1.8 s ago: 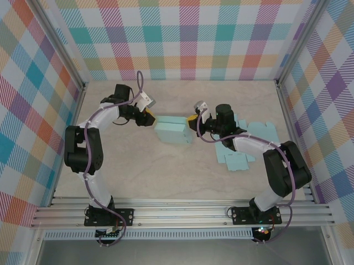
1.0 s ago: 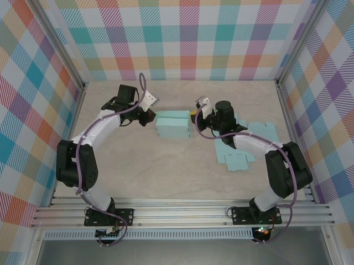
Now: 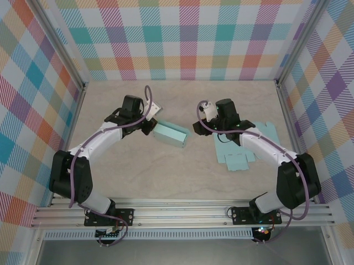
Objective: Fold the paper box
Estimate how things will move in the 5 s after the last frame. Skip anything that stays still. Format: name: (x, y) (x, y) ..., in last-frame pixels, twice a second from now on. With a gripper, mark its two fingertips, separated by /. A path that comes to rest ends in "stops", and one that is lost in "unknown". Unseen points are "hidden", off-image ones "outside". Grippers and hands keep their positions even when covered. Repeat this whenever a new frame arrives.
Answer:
robot's left gripper: (156, 121)/(156, 121) (156, 122)/(156, 122) (156, 124)/(156, 124) (156, 123)/(156, 123) (157, 124)/(157, 124) (157, 124)/(157, 124) (156, 125)/(156, 125) (152, 130)/(160, 131) (140, 133)/(158, 129) (148, 131)/(160, 127) (151, 132)/(159, 129)
robot's right gripper: (193, 126)/(199, 123) (193, 129)/(199, 127) (190, 127)/(196, 124) (189, 127)/(189, 127) (188, 128)/(188, 128) (188, 128)/(188, 128) (187, 130)/(187, 130) (185, 131)/(185, 131) (184, 131)/(184, 131) (184, 132)/(184, 132) (179, 131)/(192, 128)

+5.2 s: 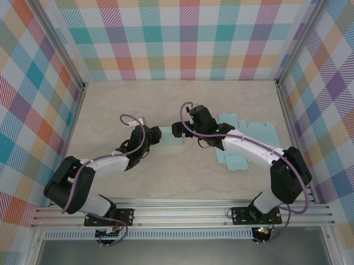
folded light blue paper box: (168, 136) (168, 135) (169, 134) (169, 134) (169, 134) (169, 134) (166, 129) (154, 118) (143, 115) (141, 117) (141, 117)
robot's left gripper: (151, 132)/(157, 130) (151, 131)/(154, 130) (151, 131)/(153, 130) (150, 131)/(151, 130) (146, 120)/(160, 123) (158, 124)/(169, 137) (160, 130)/(164, 137) (148, 118)/(152, 124) (137, 116)/(142, 124) (134, 114)/(144, 128) (127, 110)/(148, 117)
robot's right gripper: (175, 128)/(194, 125) (171, 130)/(188, 128) (179, 126)/(184, 126) (182, 124)/(183, 124) (182, 124)/(184, 125) (181, 125)/(184, 125) (182, 126)/(184, 126) (193, 125)/(200, 126) (229, 144)/(243, 151) (236, 153)/(252, 165) (236, 162)/(250, 174)

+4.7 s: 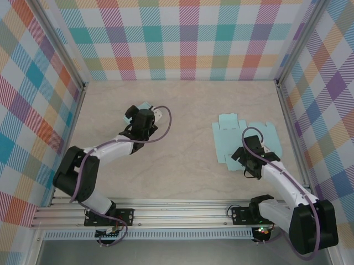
light blue die-cut box blank: (245, 141) (244, 139) (240, 136) (235, 132) (235, 132) (235, 132) (235, 131) (232, 129) (229, 125) (209, 122) (191, 116)
robot's left gripper: (135, 109)/(149, 123) (124, 114)/(145, 114) (131, 130)/(146, 125) (141, 135)/(153, 128) (163, 142)/(174, 136) (180, 150)/(191, 144) (197, 153)/(207, 148) (209, 148)/(214, 144) (207, 138)/(207, 138) (184, 130)/(184, 130) (160, 122)/(160, 122)
robot's right gripper: (239, 157)/(255, 170) (237, 164)/(249, 174) (228, 159)/(234, 163) (207, 145)/(210, 148) (224, 127)/(232, 133) (231, 139)/(238, 144) (227, 140)/(234, 146) (227, 139)/(233, 145) (220, 138)/(228, 145) (217, 119)/(231, 124) (217, 116)/(233, 116)

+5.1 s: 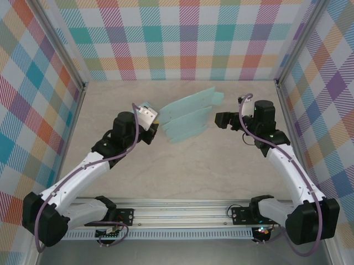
light blue die-cut box blank: (188, 114) (187, 116) (187, 117) (186, 119) (183, 122) (181, 126) stops
robot's left gripper: (157, 122)/(157, 122) (152, 121)/(152, 121) (153, 119)/(155, 121) (140, 86)/(158, 102) (159, 83)/(169, 104) (160, 80)/(164, 100) (161, 89)/(163, 107) (161, 91)/(163, 106) (161, 99)/(161, 105) (161, 101)/(162, 109) (162, 102)/(162, 106)
robot's right gripper: (216, 115)/(232, 114) (213, 117)/(225, 111) (213, 119)/(213, 119) (211, 120)/(211, 120) (205, 122)/(205, 122) (198, 127)/(199, 127) (198, 128)/(198, 128) (197, 128)/(197, 128) (196, 127)/(196, 127) stops

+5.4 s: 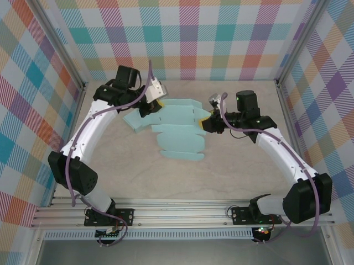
light blue die-cut box blank: (179, 126) (185, 129) (190, 132) (191, 132) (192, 133) (193, 136) (195, 138) (196, 140) (196, 138) stops
robot's left gripper: (162, 104)/(162, 106) (168, 110)/(168, 110) (179, 117)/(179, 117) (180, 118)/(181, 119) (180, 116)/(182, 119) (180, 117)/(182, 120) (182, 116)/(182, 116) stops
robot's right gripper: (198, 123)/(201, 120) (214, 110)/(223, 109) (211, 106)/(220, 109) (205, 103)/(213, 106) (201, 108)/(208, 111) (202, 111)/(207, 113) (202, 112)/(207, 114) (210, 119)/(215, 122) (215, 125)/(220, 127) (213, 124)/(219, 128) (213, 126)/(214, 127)

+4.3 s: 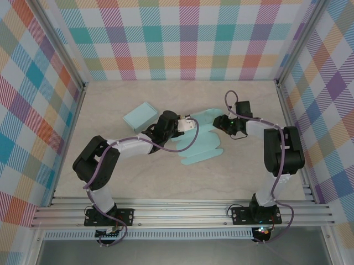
robot's left gripper: (181, 119)/(181, 119) (181, 119)/(181, 119) (181, 119)/(181, 119) (183, 118)/(183, 118) (187, 121)/(187, 121) (188, 120)/(188, 120) stops
robot's right gripper: (214, 124)/(219, 127) (213, 126)/(216, 128) (211, 124)/(212, 125) (208, 124)/(211, 126) (218, 127)/(221, 131) (236, 111)/(239, 115) (225, 113)/(228, 117) (220, 119)/(223, 123) (219, 121)/(221, 124) (214, 124)/(218, 127) (210, 125)/(215, 127)

